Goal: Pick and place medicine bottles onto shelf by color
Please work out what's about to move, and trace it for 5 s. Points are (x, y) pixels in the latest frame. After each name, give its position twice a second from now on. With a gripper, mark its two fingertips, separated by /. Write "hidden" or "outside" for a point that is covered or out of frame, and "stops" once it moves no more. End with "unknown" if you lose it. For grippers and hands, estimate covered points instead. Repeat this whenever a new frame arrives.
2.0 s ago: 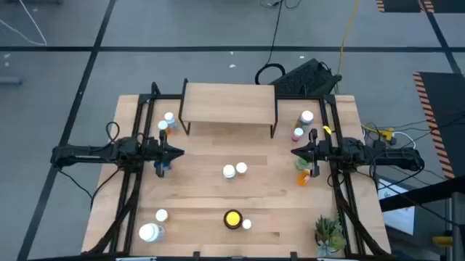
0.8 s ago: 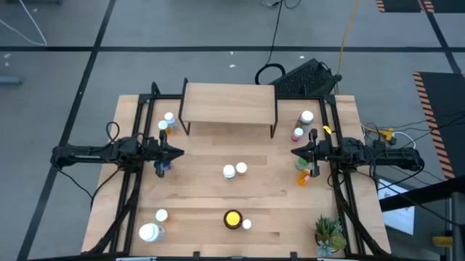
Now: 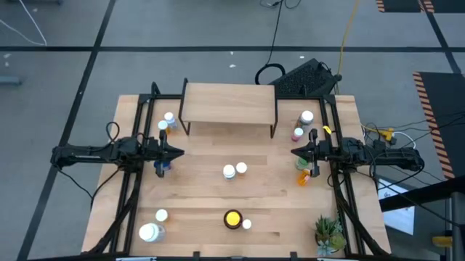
orange pill bottle: (304, 177) (304, 177) (304, 177) (304, 177) (307, 179) (311, 182) (315, 186) stops
robot's left gripper: (185, 152)/(185, 154) (185, 152)/(185, 154) (184, 150)/(184, 152) (180, 135)/(180, 137) (158, 110)/(159, 110) (167, 109)/(168, 110) (169, 111)/(171, 112) (174, 117)/(178, 121) (174, 117)/(179, 122) (175, 117)/(179, 122) (178, 122)/(181, 126)
robot's right gripper: (290, 153)/(290, 153) (296, 134)/(296, 134) (298, 118)/(298, 118) (295, 115)/(295, 115) (297, 111)/(309, 105) (300, 115)/(312, 109) (298, 116)/(309, 111) (301, 116)/(313, 110) (301, 118)/(310, 112) (300, 117)/(307, 113) (303, 104)/(305, 102)

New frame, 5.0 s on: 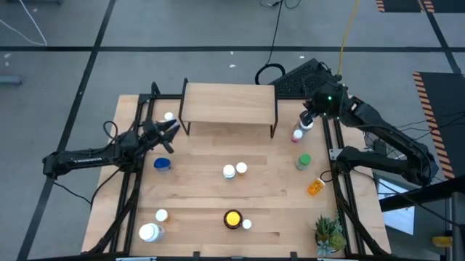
clear bottle with white cap: (304, 125) (305, 125) (305, 125) (305, 125) (304, 124) (304, 115) (298, 91) (280, 79) (266, 88) stops
robot's right gripper: (303, 104)/(305, 102) (304, 107)/(310, 102) (301, 117)/(311, 111) (300, 125)/(311, 118) (301, 122)/(309, 117) (301, 114)/(309, 110) (296, 85)/(304, 79) (272, 77)/(280, 69) (261, 86)/(268, 78) stops

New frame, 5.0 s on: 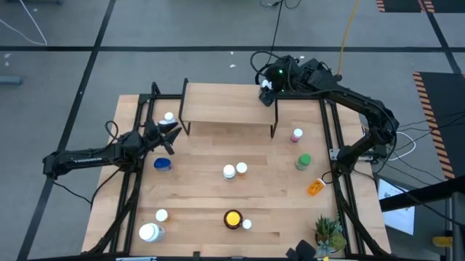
robot's left gripper: (179, 124)/(182, 128) (179, 124)/(182, 129) (179, 125)/(182, 129) (182, 130)/(185, 135) (184, 135)/(186, 140) (189, 137)/(191, 143) (205, 142)/(208, 149) (212, 149)/(214, 156) (212, 156)/(213, 166) (210, 152)/(214, 166) (209, 149)/(214, 162)
robot's right gripper: (261, 88)/(268, 80) (258, 87)/(267, 76) (259, 86)/(267, 73) (260, 111)/(267, 98) (253, 153)/(257, 139) (273, 139)/(280, 127) (291, 132)/(301, 123) (301, 153)/(309, 144) (300, 159)/(309, 149) (299, 164)/(309, 156) (301, 163)/(306, 157)

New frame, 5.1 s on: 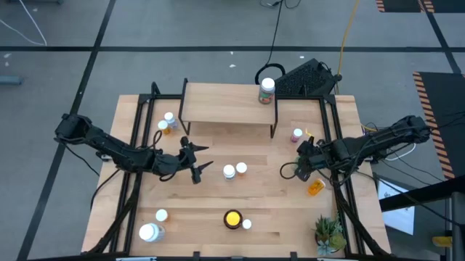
bottle with green cap: (300, 163) (270, 168) (253, 170) (250, 167) (251, 156) (254, 144) (260, 122) (265, 104) stops
robot's left gripper: (209, 148)/(214, 162) (227, 154)/(229, 169) (249, 163)/(247, 179) (249, 169)/(247, 179) (249, 147)/(251, 159) (250, 146)/(252, 158) (246, 139)/(251, 153) (225, 123)/(233, 140) stops
robot's right gripper: (298, 165)/(303, 158) (273, 171)/(273, 161) (255, 175)/(252, 164) (255, 176)/(251, 165) (254, 159)/(256, 141) (249, 159)/(252, 144) (252, 147)/(255, 137) (261, 104)/(265, 96) (261, 104)/(266, 97) (263, 101)/(267, 94) (261, 105)/(266, 94)

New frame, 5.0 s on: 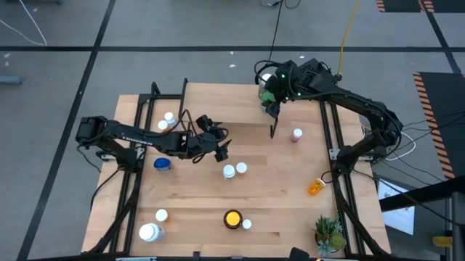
brown bottle with yellow cap: (232, 219) (232, 219) (232, 219) (232, 219) (232, 219) (232, 219) (232, 219) (232, 219) (236, 221) (242, 222) (243, 221)
robot's left gripper: (222, 122)/(231, 139) (222, 124)/(231, 140) (219, 132)/(227, 149) (220, 168)/(221, 188) (224, 191)/(221, 211) (222, 177)/(222, 197) (220, 186)/(217, 206) (222, 193)/(220, 212) (221, 208)/(219, 228) (233, 205)/(230, 225) (244, 211)/(233, 229)
robot's right gripper: (261, 105)/(266, 94) (266, 116)/(270, 105) (265, 159)/(266, 146) (253, 202)/(247, 187) (245, 213)/(238, 198) (236, 152)/(240, 137) (243, 199)/(236, 184) (236, 229)/(226, 211) (234, 234)/(228, 222) (243, 232)/(234, 223) (245, 232)/(236, 224)

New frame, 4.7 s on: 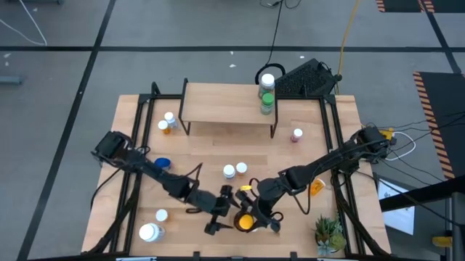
brown bottle with yellow cap: (244, 222) (242, 221) (241, 220) (239, 219) (245, 205) (245, 179) (247, 171) (248, 166) (256, 141) (264, 118) (265, 111)
robot's left gripper: (242, 209)/(234, 228) (243, 214)/(231, 231) (241, 216)/(232, 231) (242, 213)/(235, 227) (246, 201)/(241, 216) (243, 169)/(247, 184) (245, 164)/(250, 179) (246, 160)/(251, 175) (234, 140)/(243, 159) (225, 133)/(235, 151) (224, 133)/(234, 151)
robot's right gripper: (245, 233)/(236, 224) (245, 232)/(235, 225) (243, 230)/(234, 223) (243, 227)/(234, 220) (243, 225)/(232, 210) (252, 186)/(255, 168) (247, 176)/(252, 160) (247, 168)/(250, 157) (257, 134)/(261, 123) (261, 114)/(264, 105) (261, 109)/(264, 100)

